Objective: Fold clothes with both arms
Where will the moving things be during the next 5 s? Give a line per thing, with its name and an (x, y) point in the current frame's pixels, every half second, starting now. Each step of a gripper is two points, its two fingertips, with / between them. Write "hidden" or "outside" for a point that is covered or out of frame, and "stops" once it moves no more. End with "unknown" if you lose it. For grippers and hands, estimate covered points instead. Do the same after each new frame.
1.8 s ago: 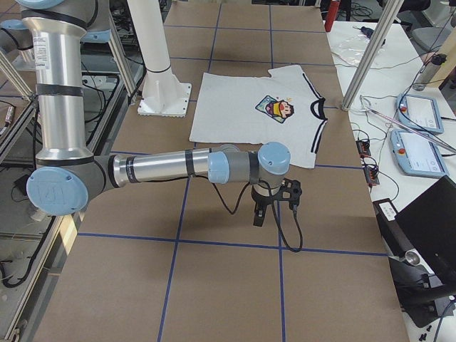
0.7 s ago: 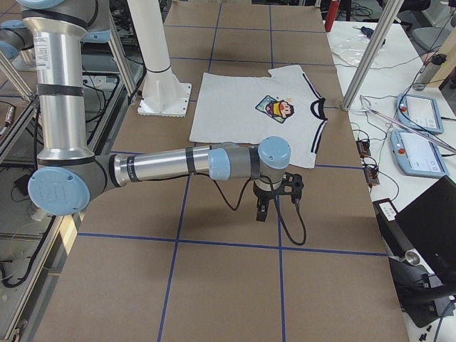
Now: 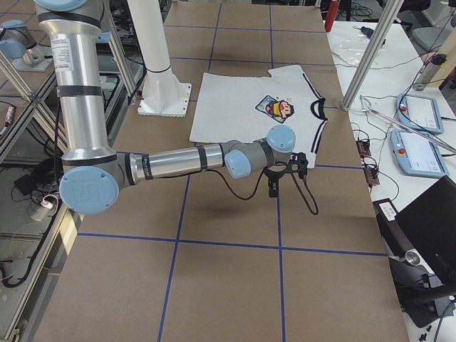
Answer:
robot's left gripper: outside/(261, 2) outside/(262, 1) outside/(262, 0) outside outside outside outside outside outside outside/(272, 3) (283, 22)/(282, 26)
robot's right gripper: (271, 173)/(272, 194) (296, 161)/(298, 180) (310, 157)/(309, 174) (317, 158)/(315, 173) (315, 160)/(313, 172) (314, 165)/(314, 166) (312, 145)/(312, 146) (309, 122)/(309, 122) (312, 124)/(311, 124) (306, 113)/(303, 123) (286, 106)/(281, 122)

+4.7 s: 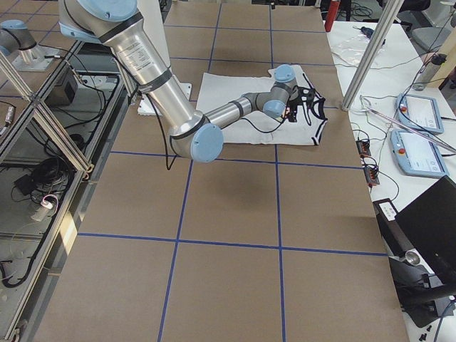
robot's left gripper: (276, 6)/(273, 10) (287, 30)/(286, 33) (297, 48)/(297, 52) (298, 59)/(298, 62) (298, 64)/(298, 66) (297, 66)/(297, 68) (299, 67)/(299, 67) (300, 70)/(300, 70) (302, 81)/(302, 81) (307, 82)/(307, 83) (296, 75)/(297, 77)
robot's right gripper: (300, 107)/(295, 121) (282, 106)/(277, 123) (280, 110)/(275, 126) (281, 111)/(276, 128) (280, 111)/(276, 128) (280, 110)/(276, 127) (280, 111)/(275, 128) (280, 112)/(275, 129) (281, 114)/(276, 131) (283, 115)/(277, 131) (269, 111)/(261, 127)

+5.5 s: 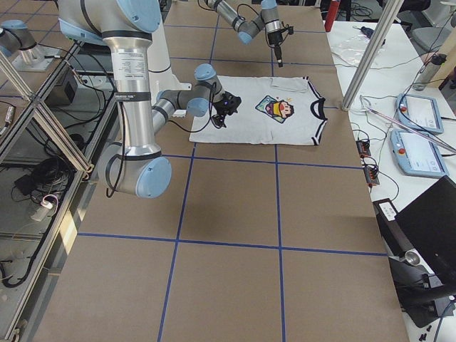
robot's left gripper: (281, 67)/(281, 68) (278, 66)/(277, 66) (277, 66)/(277, 66) (277, 67)/(276, 68) (276, 68)/(276, 68) (276, 68)/(275, 68) (252, 70)/(253, 70) (222, 68)/(224, 69) (210, 71)/(213, 74) (204, 73)/(207, 77) (203, 74)/(205, 77)
robot's right gripper: (235, 114)/(225, 127) (220, 123)/(209, 133) (205, 128)/(193, 135) (199, 131)/(187, 138) (197, 135)/(187, 141) (191, 137)/(190, 137) (192, 129)/(192, 130) (194, 127)/(193, 127) stops

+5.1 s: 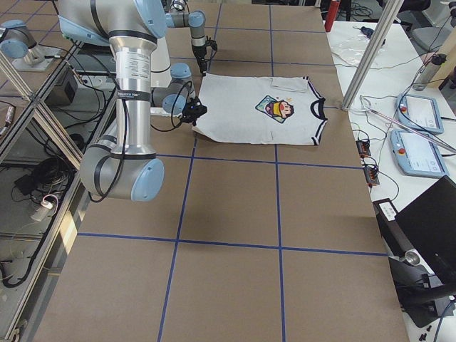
grey cartoon-print T-shirt: (259, 110) (259, 110) (252, 107) (256, 108) (263, 109) (270, 108) (277, 108) (279, 108) stops
robot's left gripper: (203, 74)/(205, 77) (203, 75)/(203, 76) (197, 67)/(197, 67) (198, 55)/(199, 55) (238, 57)/(238, 57) (269, 62)/(269, 62) (282, 67)/(282, 67) (288, 70)/(288, 70) (290, 72)/(290, 72) (295, 67)/(296, 69) (296, 63)/(298, 65)
robot's right gripper: (195, 125)/(195, 125) (195, 125)/(195, 125) (190, 121)/(190, 121) (197, 115)/(197, 115) (243, 120)/(243, 120) (281, 124)/(280, 124) (300, 131)/(299, 131) (306, 134)/(306, 134) (308, 136)/(307, 136) (309, 137)/(308, 137) (314, 126)/(304, 136)

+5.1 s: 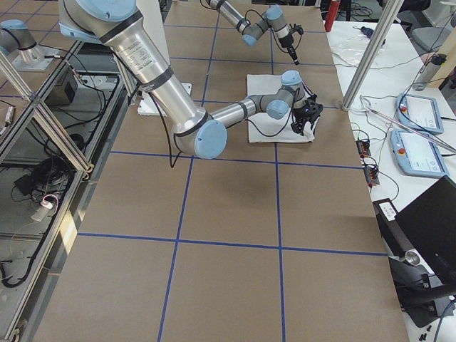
grey cartoon-print T-shirt: (281, 108) (281, 108) (281, 108) (281, 108) (275, 110) (263, 113) (250, 116) (238, 119) (225, 120) (218, 120) (218, 120)
robot's left gripper: (296, 63)/(298, 65) (296, 62)/(297, 64) (296, 62)/(297, 64) (295, 62)/(297, 64) (295, 62)/(296, 65) (294, 63)/(296, 65) (287, 66)/(288, 68) (260, 66)/(262, 66) (237, 77)/(240, 78) (230, 79)/(234, 82) (231, 80)/(234, 83)
robot's right gripper: (311, 125)/(302, 135) (279, 129)/(268, 139) (263, 132)/(251, 141) (259, 135)/(248, 144) (255, 138)/(250, 142) (252, 136)/(251, 137) (220, 129)/(219, 129) (177, 115)/(176, 115) (166, 111)/(164, 112) (191, 109)/(177, 114) (208, 110)/(192, 116)

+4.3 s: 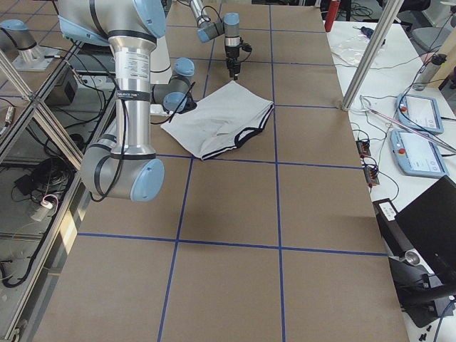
grey cartoon-print T-shirt: (218, 120) (218, 120) (218, 120) (218, 120) (219, 120) (230, 117) (246, 113) (260, 109) stops
robot's left gripper: (232, 78)/(236, 81) (230, 80)/(233, 83) (232, 81)/(234, 83) (233, 82)/(235, 84) (235, 83)/(235, 83) (251, 79)/(251, 79) (288, 77)/(288, 77) (303, 82)/(303, 82) (301, 82)/(302, 83) (290, 73)/(292, 74) (287, 70)/(289, 72)
robot's right gripper: (178, 110)/(168, 113) (199, 109)/(183, 115) (212, 112)/(196, 118) (214, 113)/(199, 120) (216, 111)/(200, 118) (217, 110)/(201, 117) (225, 107)/(210, 115) (238, 100)/(225, 111) (238, 100)/(227, 111) (224, 104)/(219, 115) (222, 109)/(220, 119)

